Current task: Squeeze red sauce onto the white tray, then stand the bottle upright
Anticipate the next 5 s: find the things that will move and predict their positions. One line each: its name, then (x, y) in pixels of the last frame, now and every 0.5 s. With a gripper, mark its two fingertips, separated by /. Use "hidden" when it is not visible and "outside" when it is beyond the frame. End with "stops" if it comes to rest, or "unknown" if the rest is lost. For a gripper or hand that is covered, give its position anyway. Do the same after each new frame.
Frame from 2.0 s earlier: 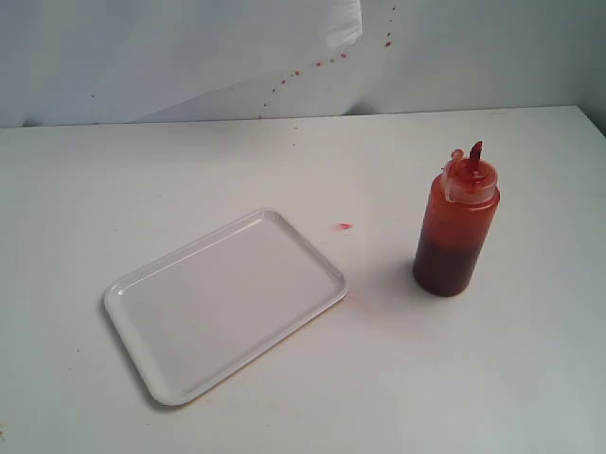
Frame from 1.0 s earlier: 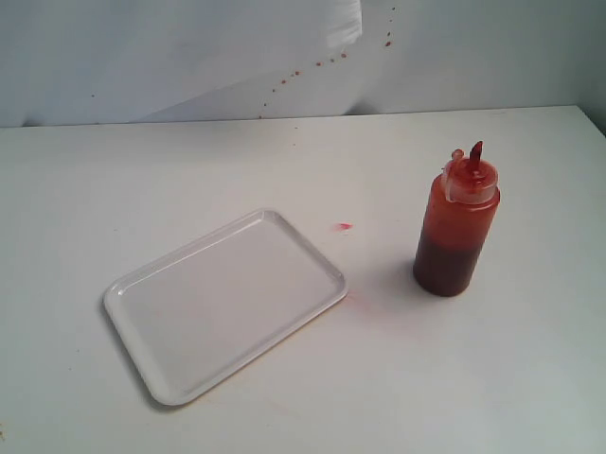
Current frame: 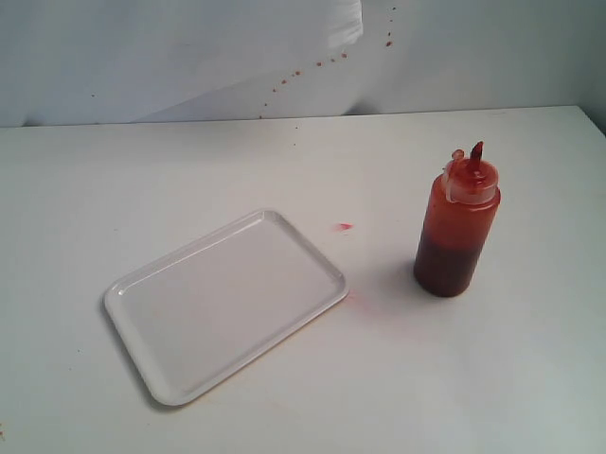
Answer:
red sauce squeeze bottle: (456, 230) (456, 230) (456, 230) (456, 230) (456, 230) (447, 228) (430, 224) (407, 207) (370, 164) (331, 123) (325, 133)
robot's right gripper: outside outside (525, 204)/outside (460, 227)/(540, 200) (433, 208)/(503, 179) (421, 207)/(485, 177) (408, 221)/(445, 197) (385, 171)/(421, 165) (375, 134)/(400, 162) (344, 65)/(360, 103) (335, 74)/(352, 113)

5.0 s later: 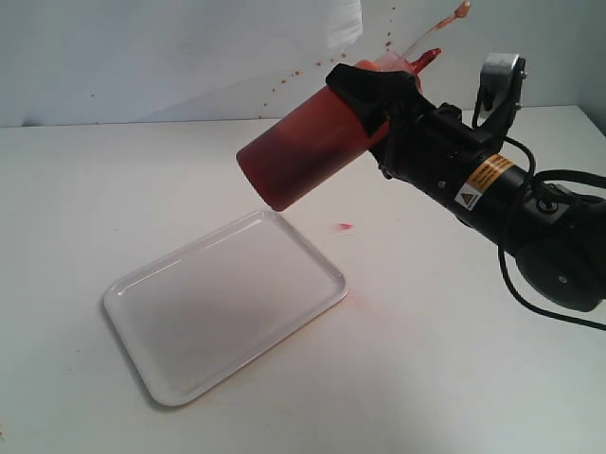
red sauce squeeze bottle: (325, 133) (316, 136) (299, 156) (236, 172) (124, 157) (89, 156) (66, 162) (66, 176) (104, 164) (159, 138) (146, 148)
robot's left gripper: outside outside outside (32, 244)/outside (14, 232)/outside (2, 231)/outside (3, 230)/outside (5, 235)/outside (38, 232)/(12, 161) (65, 225)/(42, 162) (134, 235)/(131, 183)
robot's right gripper: (335, 74)/(352, 113) (329, 76)/(344, 118) (324, 97)/(335, 143) (258, 105)/(269, 148) (133, 98)/(153, 141) (99, 96)/(119, 140) (89, 101)/(109, 146) (87, 115)/(106, 162) (97, 108)/(116, 154) (167, 76)/(178, 120) (148, 87)/(161, 131)

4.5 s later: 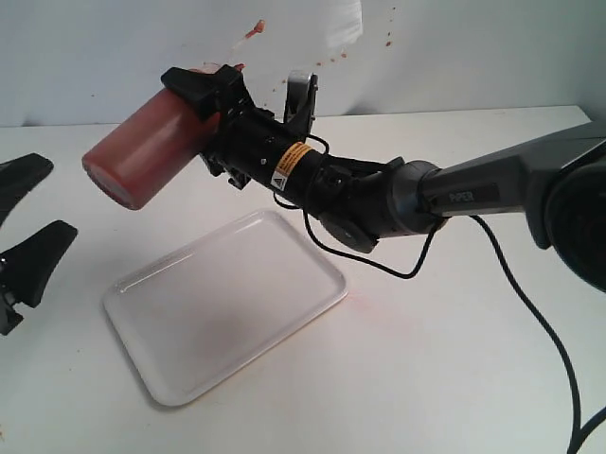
red sauce squeeze bottle: (159, 138) (146, 148) (133, 159) (115, 144) (96, 145) (73, 154) (68, 149) (67, 141) (67, 135) (69, 136) (75, 128)
robot's left gripper: (65, 225)/(42, 162) (134, 235)/(131, 183) (118, 243)/(120, 191) (82, 215)/(78, 160) (49, 179)/(22, 103) (42, 184)/(16, 103) (31, 179)/(9, 115) (18, 157)/outside (13, 151)/outside (15, 151)/outside (15, 109)/(40, 60)
robot's right gripper: (167, 76)/(178, 120) (148, 87)/(161, 131) (137, 89)/(150, 134) (135, 92)/(148, 137) (122, 99)/(134, 146) (93, 116)/(109, 163) (82, 117)/(103, 161) (72, 114)/(108, 177) (49, 194)/(98, 236) (101, 270)/(147, 294) (166, 281)/(206, 273)

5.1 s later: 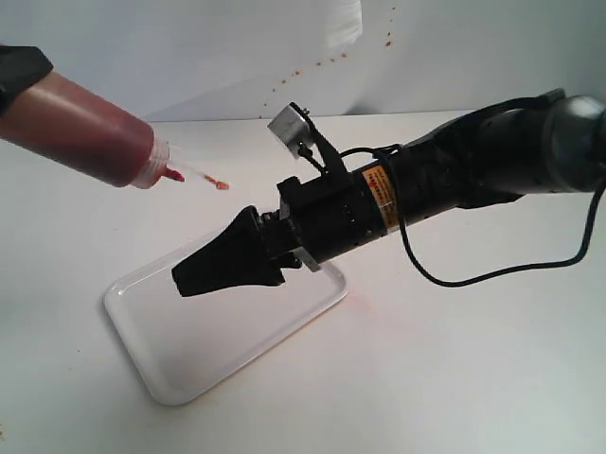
red sauce squeeze bottle: (76, 126) (101, 144) (126, 162) (146, 172) (146, 162) stops
robot's left gripper: (7, 106)/(42, 63) (50, 122)/(97, 106) (86, 131)/(131, 135) (113, 123)/(159, 136) (112, 112)/(158, 126) stops
robot's right gripper: (178, 285)/(218, 272) (196, 288)/(231, 244) (212, 265)/(249, 206) (162, 213)/(207, 151) (112, 209)/(175, 138) (125, 197)/(170, 153) (125, 196)/(170, 153) (115, 211)/(176, 148) (121, 206)/(172, 153) (127, 201)/(168, 158) (117, 212)/(175, 150)

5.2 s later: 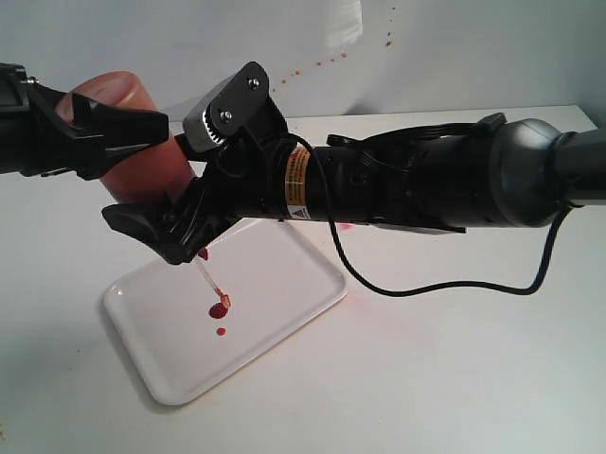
red sauce squeeze bottle: (144, 164) (143, 163) (139, 161) (133, 157) stops
robot's left gripper: (112, 112)/(158, 126) (112, 111)/(158, 126) (112, 111)/(158, 127) (98, 107)/(148, 121) stops
robot's right gripper: (114, 215)/(177, 148) (131, 222)/(197, 160) (148, 223)/(222, 173) (201, 160)/(279, 151) (413, 75)/(490, 35) (374, 160)/(424, 158) (282, 210)/(333, 217) (322, 123)/(359, 117) (338, 170)/(350, 164) (317, 124)/(330, 116) (302, 118)/(343, 123)

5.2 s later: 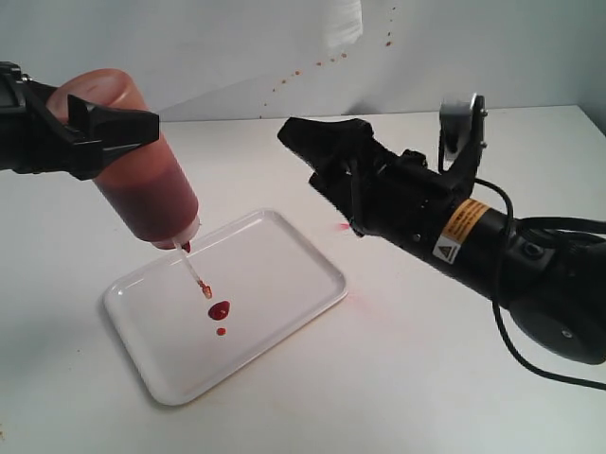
red sauce squeeze bottle: (132, 157) (140, 125) (142, 107) (120, 145) (109, 159) (124, 164) (135, 170) (152, 162) (165, 166) (172, 170) (178, 194)
robot's left gripper: (101, 108)/(150, 126) (111, 74)/(159, 100) (95, 61)/(135, 61) (77, 111)/(108, 91) (70, 94)/(96, 68) (97, 106)/(122, 84) (109, 113)/(136, 96) (111, 114)/(139, 99) (127, 118)/(159, 117) (131, 122)/(164, 124) (136, 144)/(188, 156)
robot's right gripper: (286, 131)/(315, 172) (266, 126)/(256, 217) (276, 93)/(251, 189) (222, 107)/(201, 209) (138, 179)/(136, 271) (149, 153)/(136, 242) (146, 145)/(131, 229) (206, 146)/(180, 223) (220, 155)/(195, 222) (230, 152)/(208, 214) (231, 166)/(220, 226)

